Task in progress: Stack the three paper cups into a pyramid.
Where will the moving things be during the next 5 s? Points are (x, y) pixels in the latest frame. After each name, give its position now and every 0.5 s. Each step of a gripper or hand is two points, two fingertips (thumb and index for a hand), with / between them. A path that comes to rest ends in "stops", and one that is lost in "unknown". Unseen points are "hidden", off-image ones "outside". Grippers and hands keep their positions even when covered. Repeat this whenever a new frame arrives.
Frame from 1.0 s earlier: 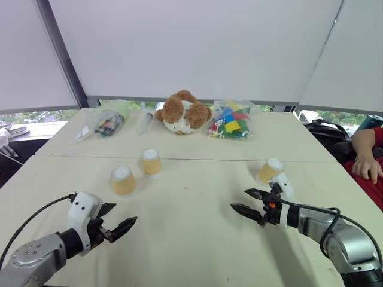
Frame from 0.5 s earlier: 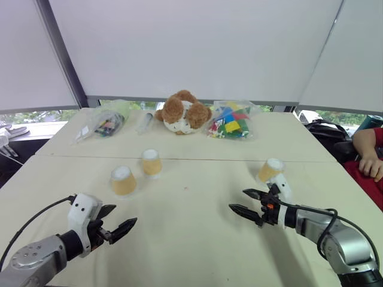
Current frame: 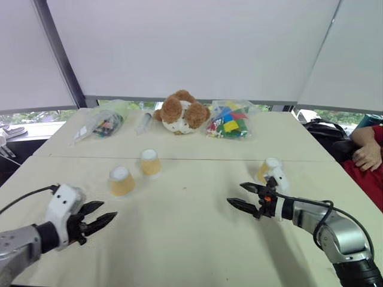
yellow and white paper cup: (122, 182) (124, 182) (124, 182) (137, 183) (169, 187) (201, 191) (216, 196) (217, 196) (217, 196) (218, 196) (221, 196)
yellow and white paper cup: (151, 164) (152, 163) (153, 163) (153, 163) (155, 163) (157, 163) (159, 163) (159, 163) (160, 163) (161, 161) (171, 166)
yellow and white paper cup: (269, 172) (271, 172) (272, 173) (272, 173) (274, 174) (275, 175) (278, 176) (278, 176) stops
left gripper: (105, 202)/(118, 212) (96, 178)/(113, 191) (108, 166)/(123, 182) (129, 168)/(142, 184) (164, 171)/(174, 188) (198, 175)/(206, 192) (207, 172)/(213, 193) (184, 161)/(193, 178) (161, 149)/(174, 163) (157, 145)/(169, 156) (171, 150)/(179, 160)
right gripper: (239, 185)/(226, 199) (224, 185)/(214, 204) (219, 186)/(209, 207) (226, 189)/(215, 208) (240, 194)/(227, 212) (255, 199)/(240, 216) (257, 199)/(241, 215) (250, 195)/(235, 212) (244, 192)/(230, 209) (244, 191)/(230, 209) (249, 193)/(235, 210)
human hand: (354, 155)/(353, 161) (359, 156)/(359, 163) (359, 142)/(358, 146) (358, 128)/(354, 126) (357, 144)/(358, 146) (356, 160)/(363, 165) (357, 167)/(366, 175) (357, 167)/(366, 174) (357, 166)/(365, 174) (354, 162)/(356, 161) (349, 157)/(344, 149)

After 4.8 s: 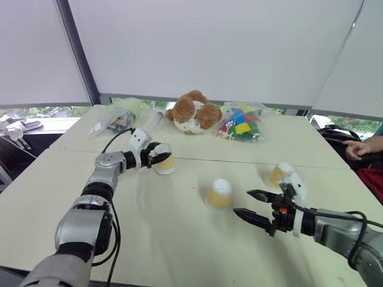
yellow and white paper cup: (163, 159) (183, 176) (199, 190) (194, 192) stops
yellow and white paper cup: (281, 176) (281, 177) (281, 177) (280, 177) (282, 177) (281, 177) (271, 167) (234, 165) (214, 170) (214, 175) (215, 175)
left gripper: (162, 143)/(172, 153) (184, 159)/(191, 172) (201, 171)/(206, 187) (186, 157)/(192, 178) (174, 152)/(180, 177) (171, 166)/(177, 193) (165, 170)/(171, 198) (157, 171)/(163, 198) stops
right gripper: (247, 192)/(233, 209) (254, 194)/(239, 211) (259, 196)/(244, 212) (274, 185)/(254, 196) (285, 174)/(264, 181) (288, 167)/(269, 170) (281, 155)/(262, 158) (241, 147)/(223, 158) (218, 149)/(202, 165) (217, 154)/(201, 170) (212, 154)/(199, 174)
human hand: (349, 155)/(343, 142) (348, 160)/(346, 159) (347, 163)/(349, 172) (346, 162)/(348, 171) (347, 163)/(349, 172) (347, 161)/(349, 171) (344, 158)/(346, 167) (346, 158)/(348, 167) stops

